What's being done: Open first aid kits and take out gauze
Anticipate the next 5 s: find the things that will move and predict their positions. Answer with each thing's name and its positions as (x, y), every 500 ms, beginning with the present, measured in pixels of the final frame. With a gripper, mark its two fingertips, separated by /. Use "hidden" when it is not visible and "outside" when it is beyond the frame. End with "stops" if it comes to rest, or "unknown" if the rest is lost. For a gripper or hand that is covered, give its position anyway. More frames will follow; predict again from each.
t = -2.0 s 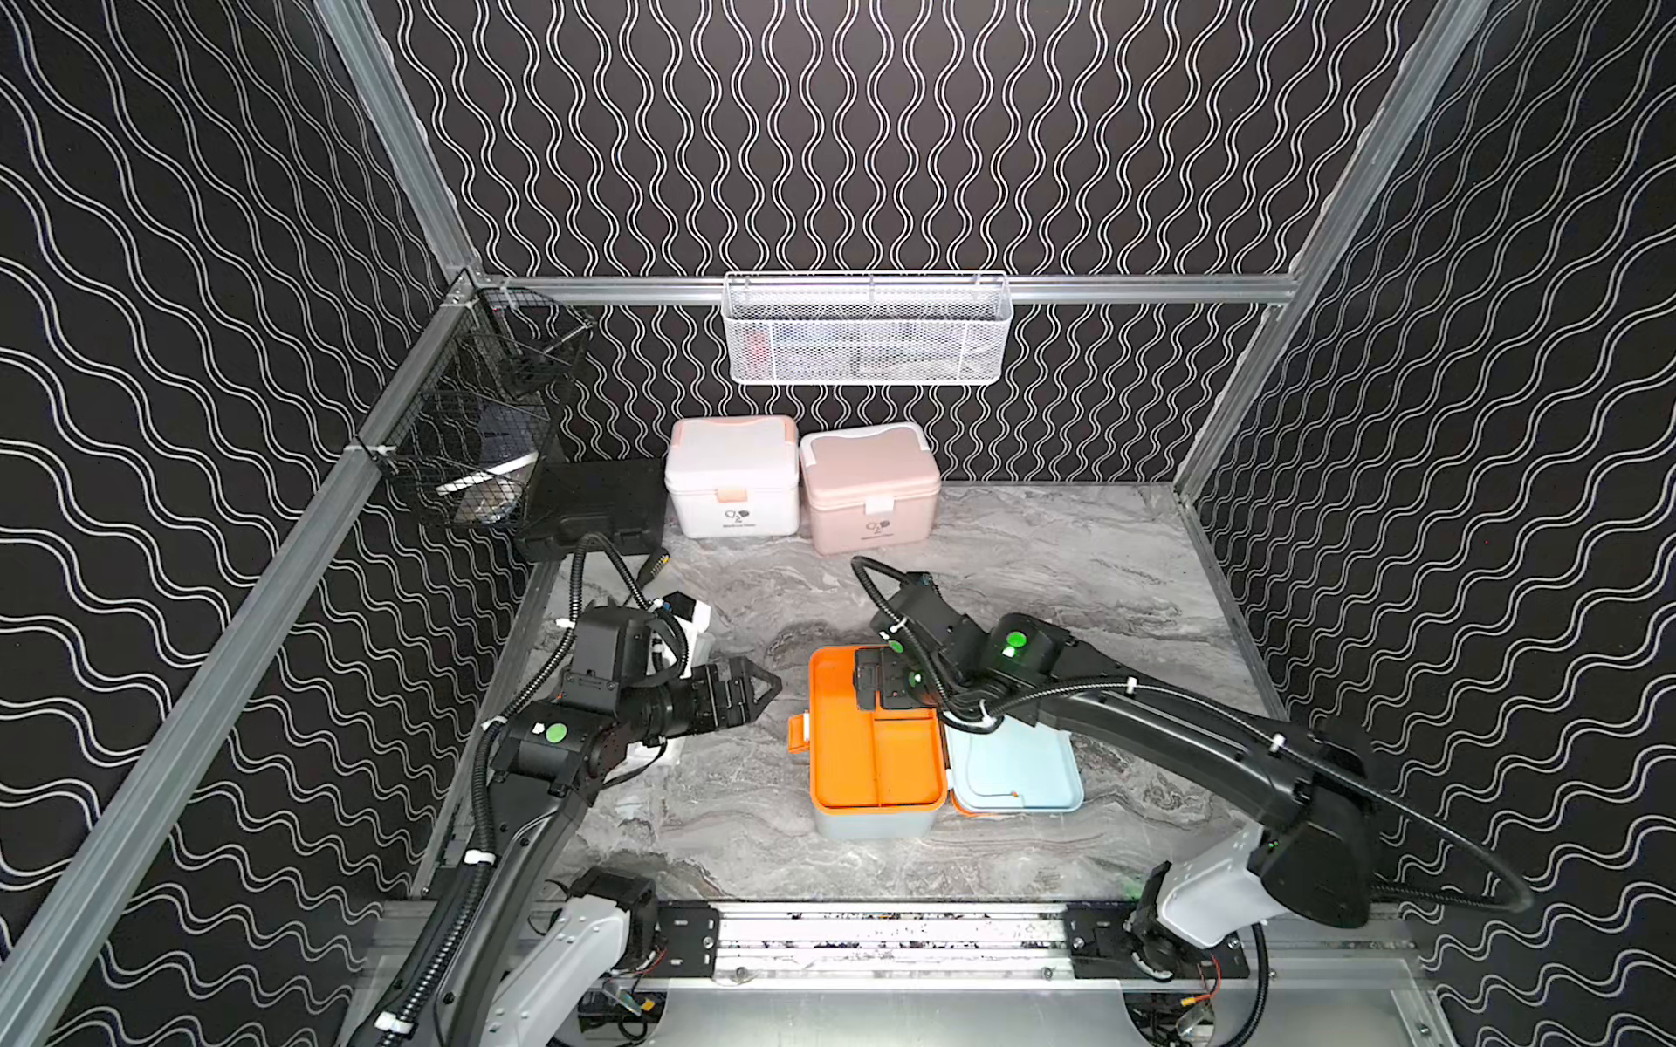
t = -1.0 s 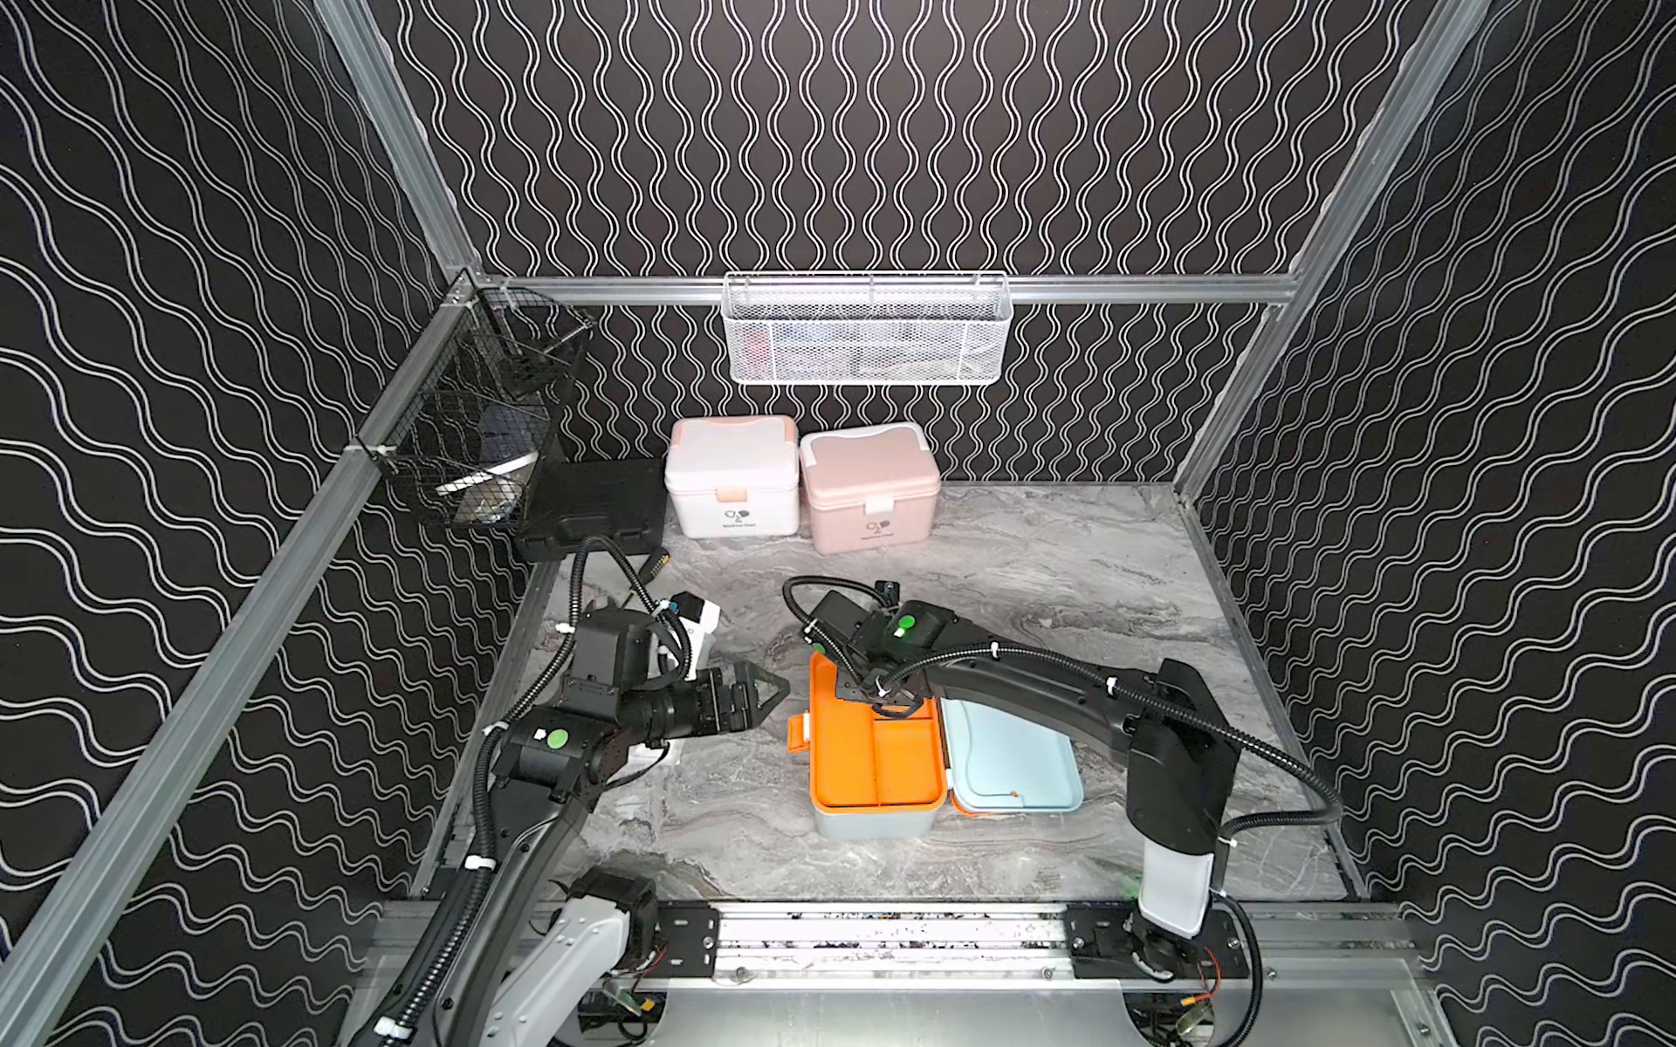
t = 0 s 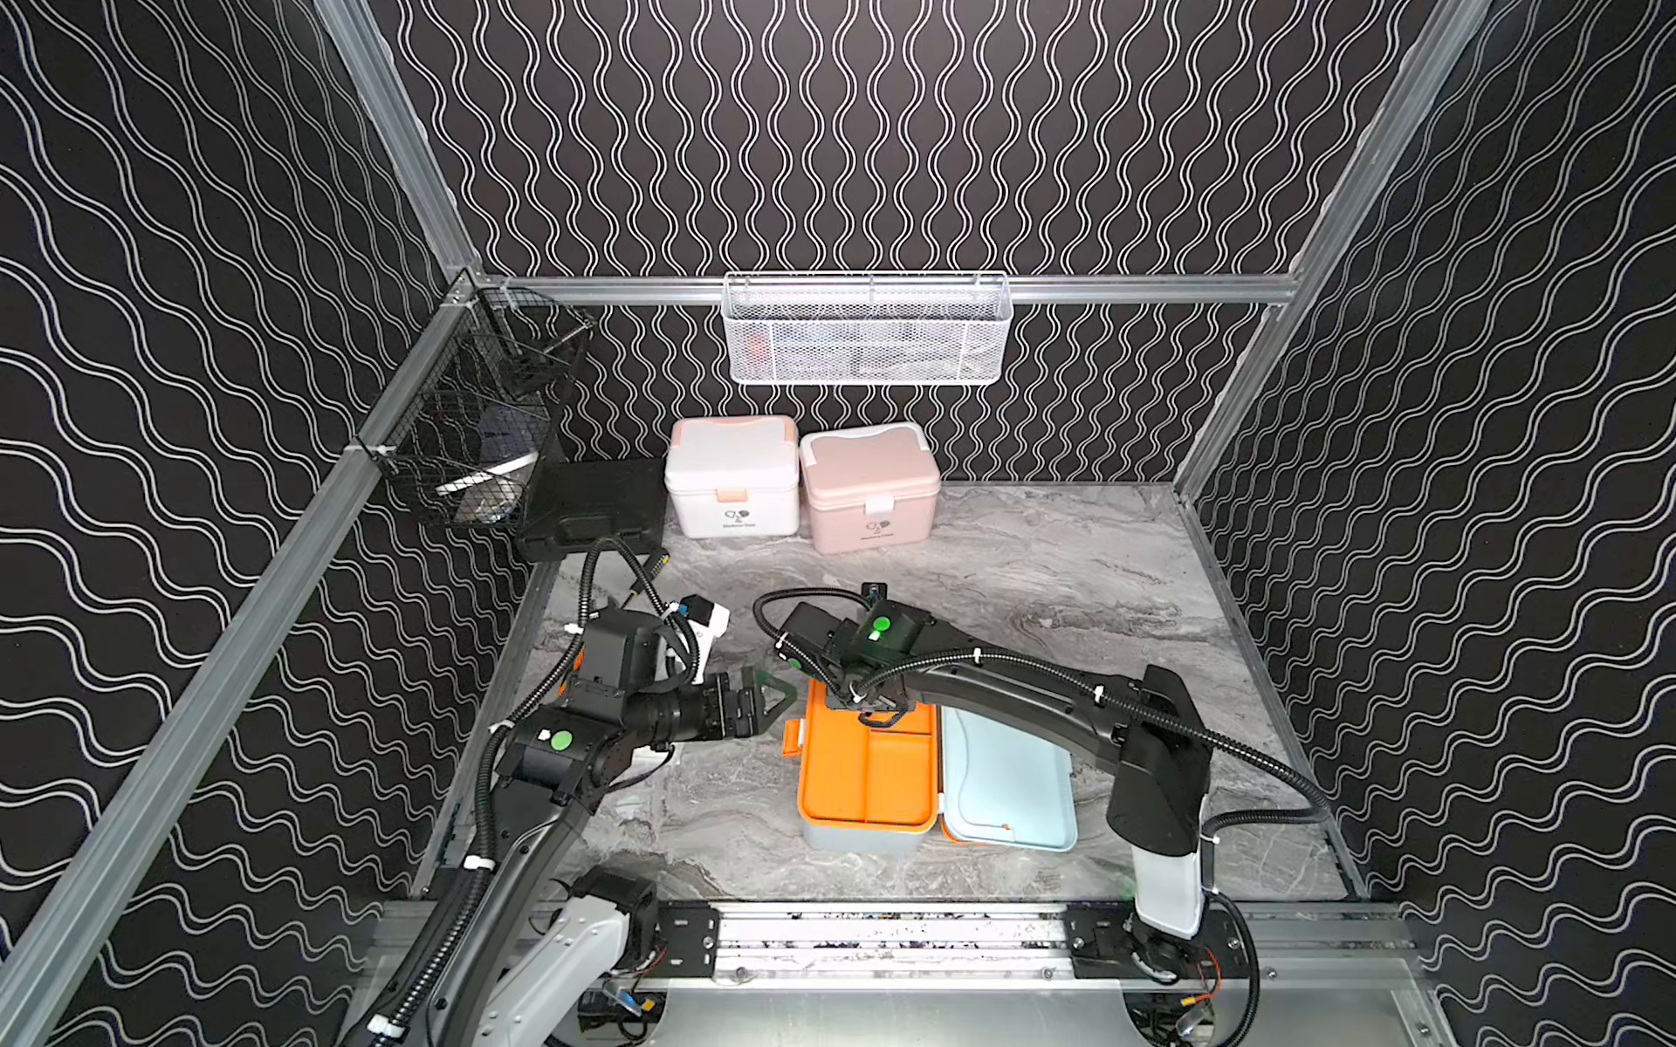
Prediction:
orange compartment tray: (870, 746) (867, 746) (891, 729) (982, 709) (1068, 710) (989, 723) (909, 736) (867, 743) stops
robot's right gripper: (872, 683)/(874, 683) (867, 677)/(869, 677) (876, 654)/(878, 654) (980, 626)/(983, 626) (1100, 636)/(1102, 636) (936, 645)/(938, 645) (860, 673)/(863, 673) (875, 695)/(878, 695) (873, 687)/(875, 687) (874, 688)/(876, 689) (854, 668)/(909, 670)

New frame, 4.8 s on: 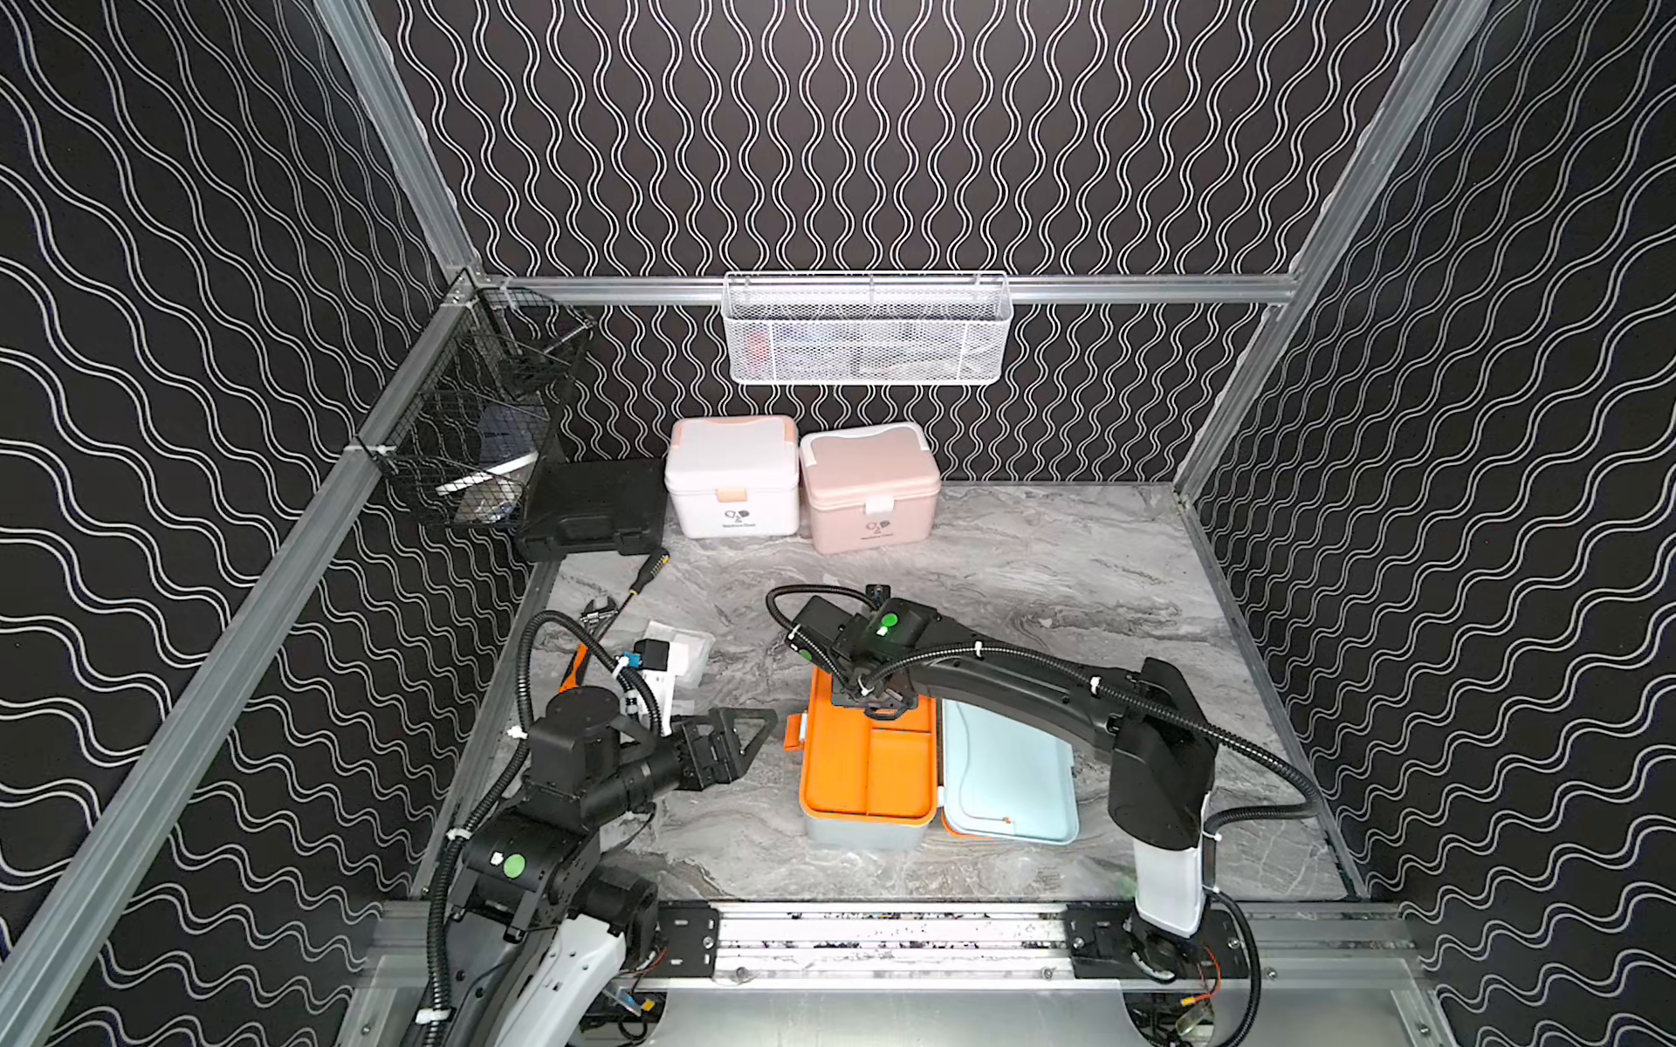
light blue first aid box with hinged lid: (932, 754) (932, 753) (932, 751) (932, 751) (932, 751) (938, 746) (938, 733) (919, 725) (900, 726) (894, 733) (889, 738)
robot's left gripper: (730, 722)/(777, 718) (735, 712)/(784, 704) (750, 694)/(802, 688) (820, 720)/(886, 737) (844, 713)/(914, 729) (867, 722)/(931, 732) (885, 716)/(947, 723) (879, 712)/(939, 716) (777, 714)/(840, 716) (760, 730)/(824, 731) (777, 745)/(833, 738)
robot's right gripper: (866, 684)/(882, 685) (875, 660)/(950, 662) (995, 658)/(1061, 679) (1016, 670)/(1070, 706) (1018, 695)/(1064, 737) (1003, 671)/(1040, 714) (1006, 614)/(1034, 656) (962, 613)/(990, 650) (892, 649)/(933, 674) (875, 666)/(929, 680) (914, 725)/(966, 730)

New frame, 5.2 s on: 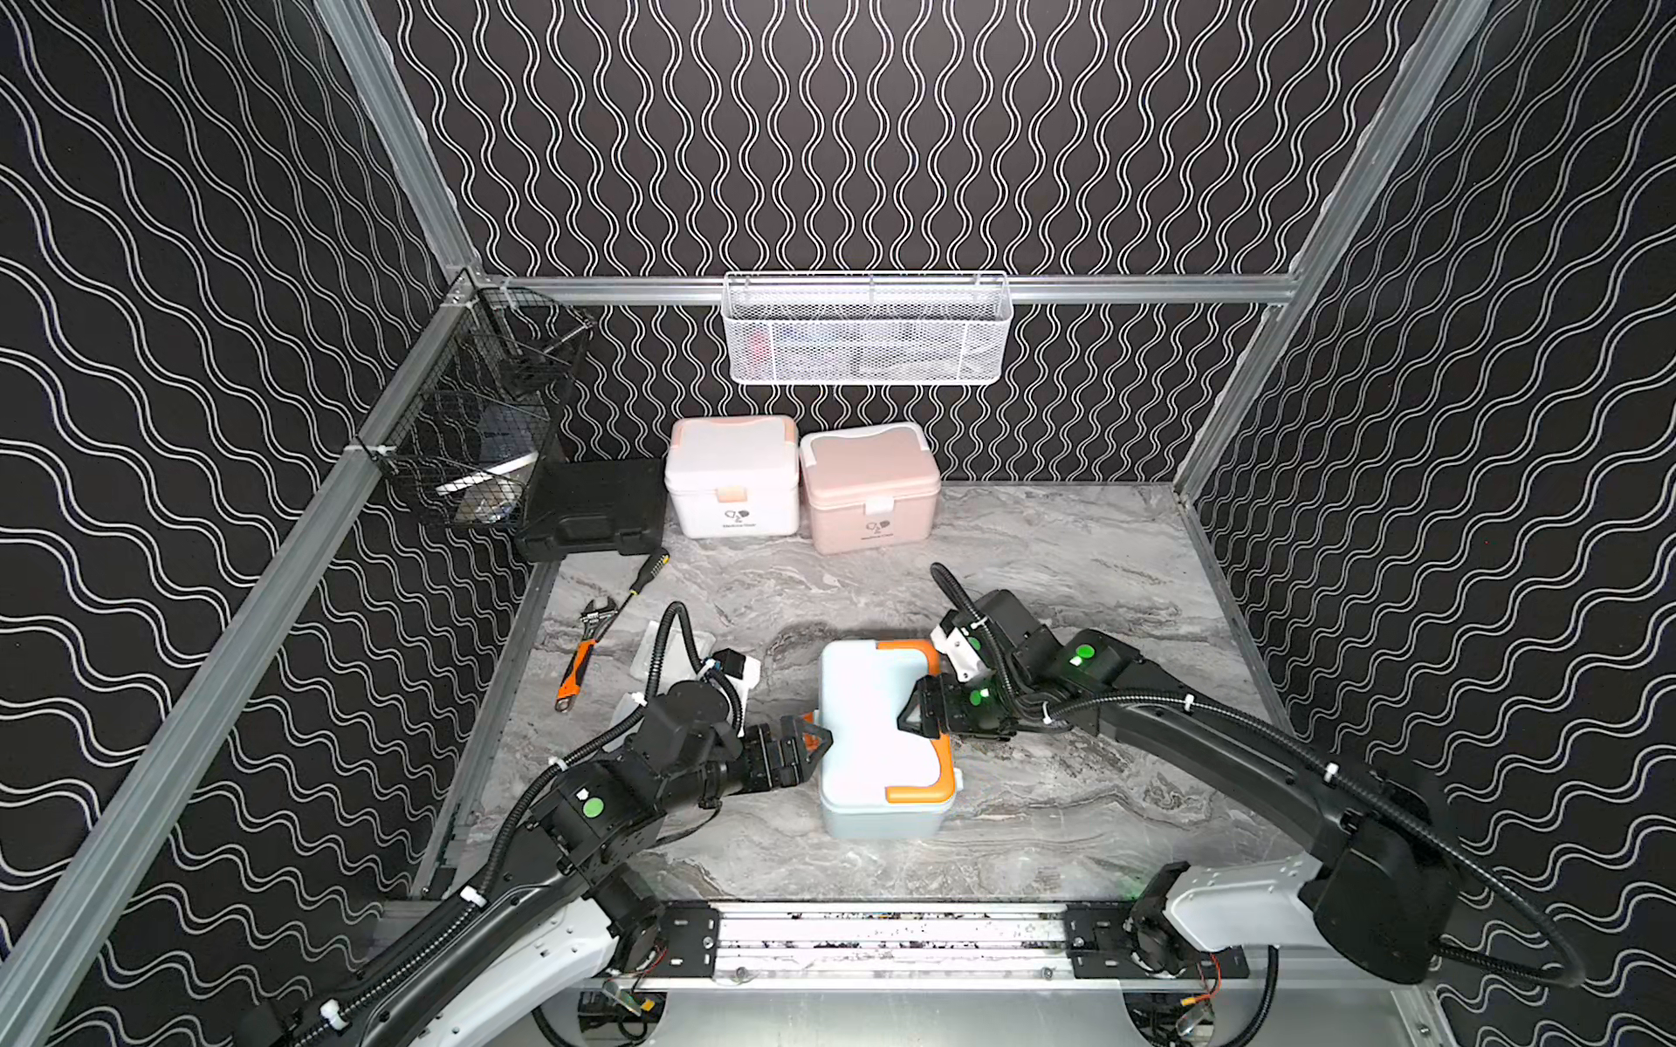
robot's left gripper: (776, 747)/(831, 738) (755, 744)/(807, 728) (771, 746)/(805, 717) (794, 732)/(813, 704) (813, 733)/(829, 706) (808, 731)/(824, 705) (809, 735)/(825, 706) (823, 732)/(830, 699) (814, 726)/(820, 693) (780, 715)/(800, 703) (789, 712)/(805, 708)
robot's right gripper: (901, 724)/(946, 728) (888, 683)/(938, 682) (875, 715)/(896, 710) (862, 721)/(877, 717) (856, 717)/(871, 713) (857, 716)/(872, 713) (857, 716)/(872, 713) (861, 715)/(875, 712) (860, 715)/(874, 711) (886, 718)/(902, 714) (888, 717)/(905, 713)

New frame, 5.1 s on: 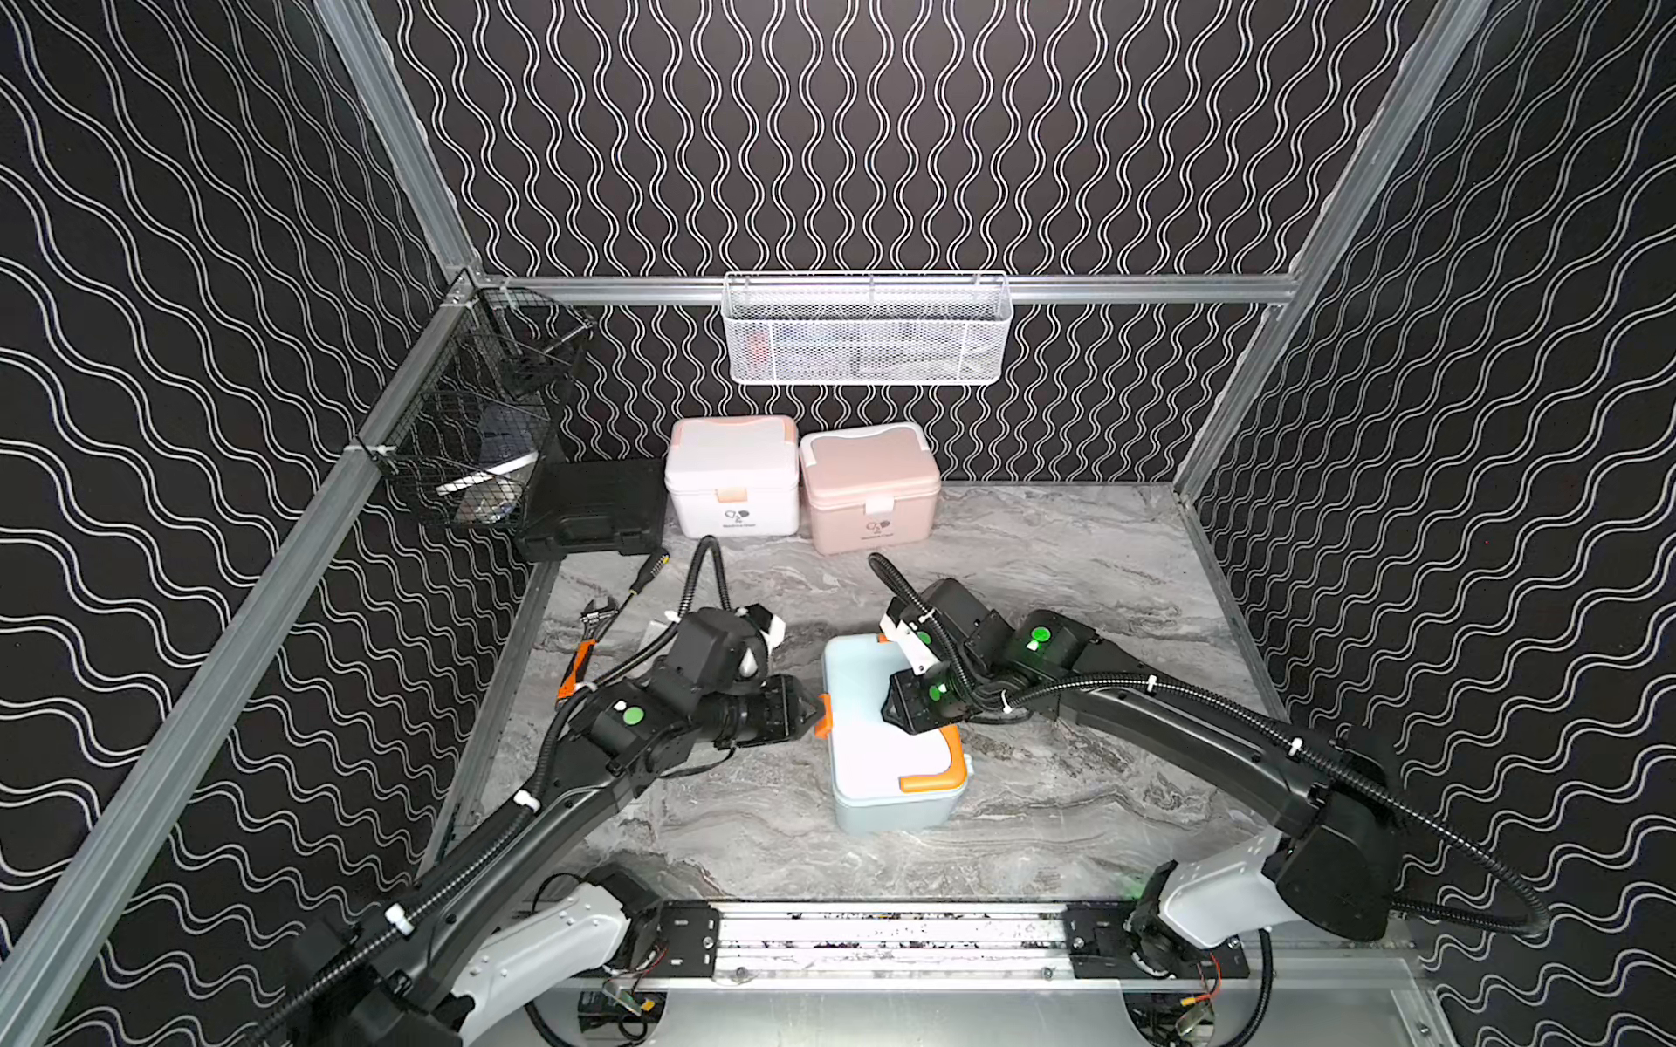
light blue first aid box with hinged lid: (893, 730) (896, 730) (896, 730) (896, 730) (896, 730) (894, 730) (893, 730) (893, 730) (912, 727) (1001, 714) (1062, 708)
robot's left gripper: (805, 714)/(825, 710) (819, 715)/(833, 714) (814, 720)/(831, 719) (813, 712)/(845, 710) (818, 713)/(854, 709) (821, 715)/(857, 709) (809, 709)/(865, 699) (722, 699)/(789, 689) (689, 709)/(759, 697) (700, 715)/(770, 704) (721, 709)/(789, 699)
robot's right gripper: (884, 715)/(901, 711) (881, 715)/(897, 711) (879, 716)/(896, 711) (890, 707)/(917, 701) (915, 713)/(952, 708) (913, 715)/(949, 710) (914, 701)/(972, 692) (848, 738)/(915, 702) (817, 734)/(883, 695) (956, 684)/(1028, 670) (943, 677)/(1019, 664)

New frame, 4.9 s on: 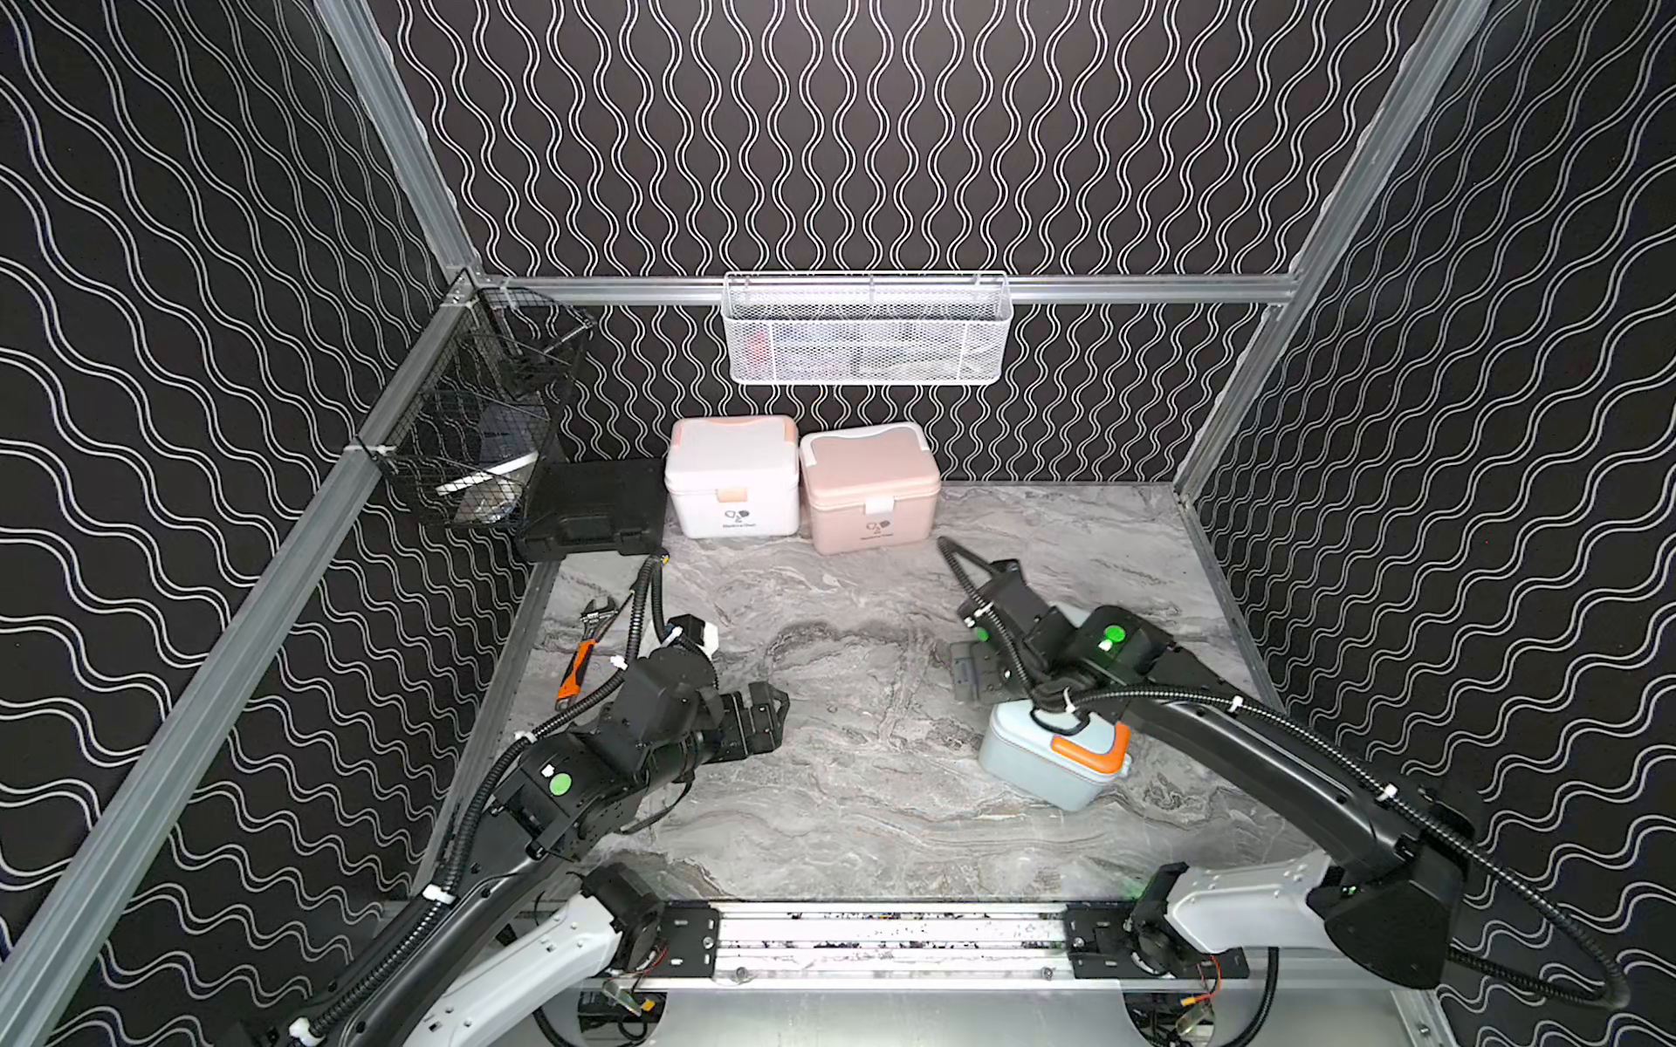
light blue first aid box with hinged lid: (1061, 709) (1086, 706) (1151, 708) (1199, 704) (1206, 704) stops
pink first aid box: (870, 487) (870, 487) (870, 487) (870, 487) (870, 487) (870, 487) (869, 488) (867, 494) (872, 534) (872, 597) (846, 615)
robot's left gripper: (720, 711)/(788, 700) (724, 710)/(792, 699) (739, 710)/(805, 700) (751, 698)/(818, 689) (787, 585)/(851, 572) (787, 519)/(838, 495) (804, 511)/(848, 487) (814, 516)/(857, 493) (827, 570)/(875, 550) (813, 641)/(869, 625) (802, 692)/(857, 679)
robot's right gripper: (962, 667)/(1039, 658) (923, 703)/(989, 700) (1031, 691)/(1095, 712) (1085, 672)/(1148, 700) (997, 569)/(1049, 596) (965, 472)/(986, 505) (940, 458)/(953, 486) (931, 465)/(940, 493) (946, 500)/(955, 529) (949, 598)/(975, 622) (966, 689)/(1004, 711)

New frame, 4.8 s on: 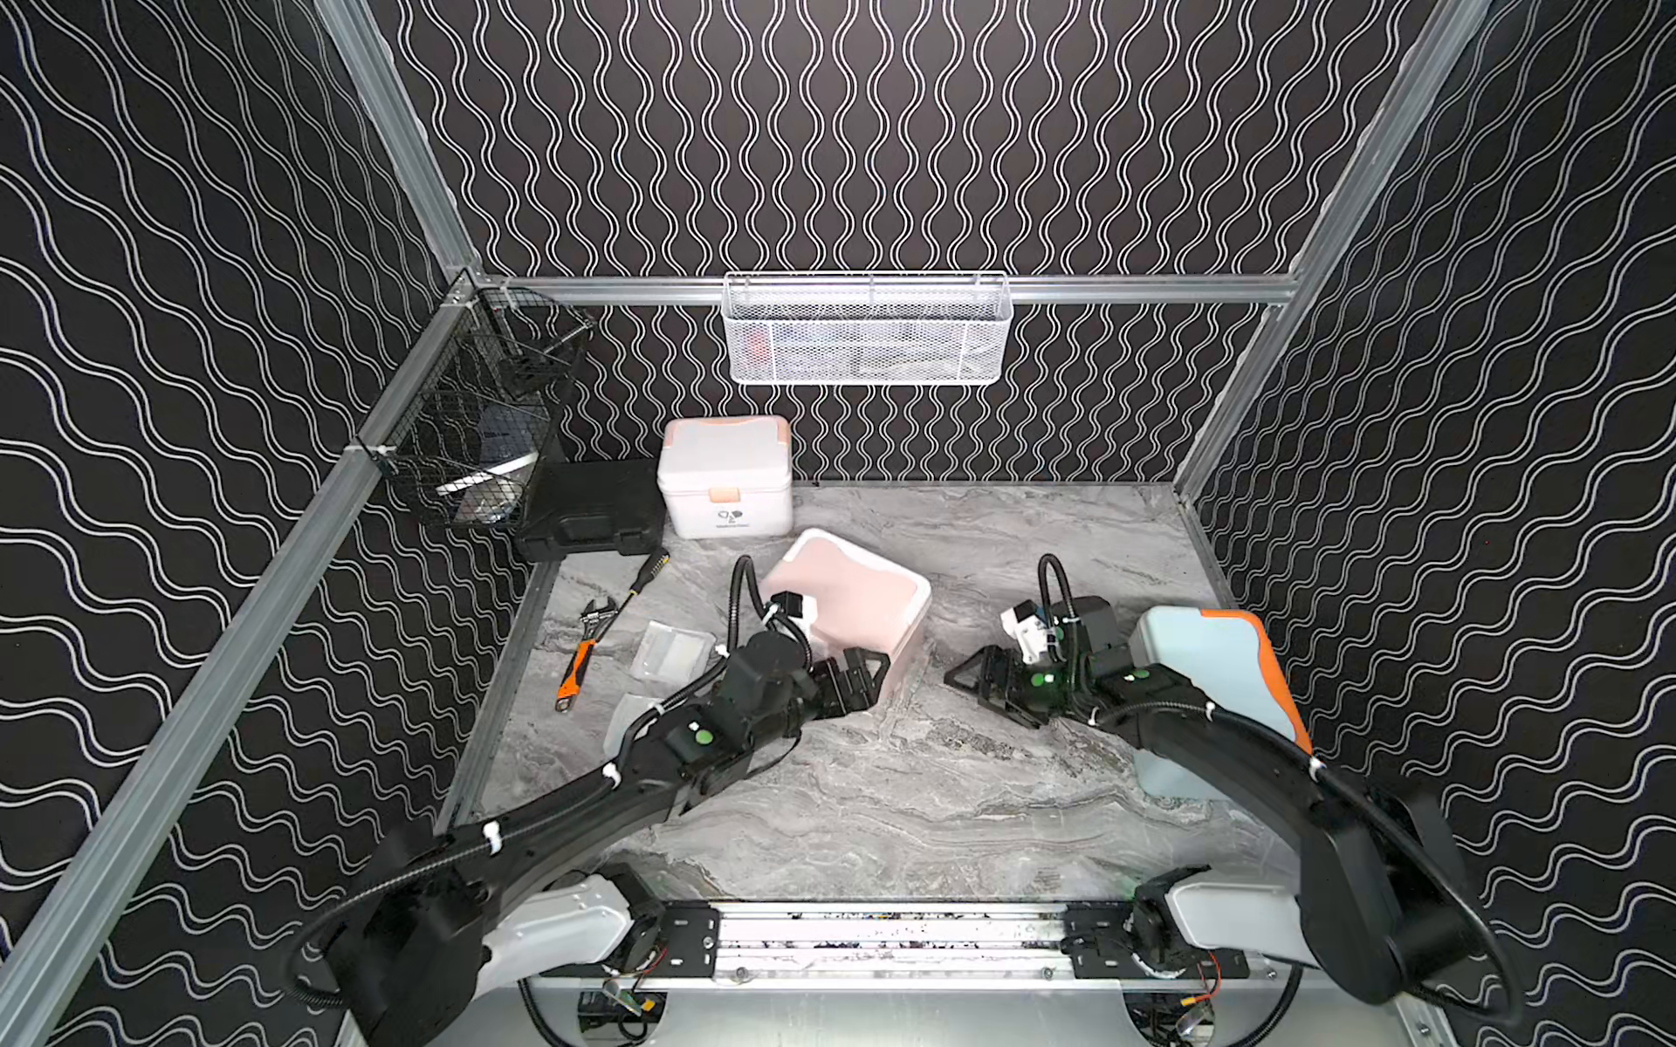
pink first aid box: (846, 615) (846, 615) (846, 615) (854, 661) (877, 695) (886, 703) stops
robot's left gripper: (834, 668)/(887, 658) (773, 656)/(832, 639) (737, 603)/(787, 572) (775, 619)/(822, 591) (816, 672)/(865, 650) (798, 678)/(842, 655) (813, 696)/(842, 670) (821, 694)/(841, 665) (814, 701)/(831, 669) (793, 696)/(815, 667) (781, 705)/(832, 688)
robot's right gripper: (947, 677)/(978, 698) (949, 631)/(989, 654) (890, 539)/(925, 556) (856, 604)/(893, 612) (896, 659)/(946, 663) (901, 661)/(954, 656) (868, 703)/(894, 695) (855, 692)/(880, 684) (852, 683)/(878, 676) (854, 677)/(881, 669) (879, 690)/(923, 678)

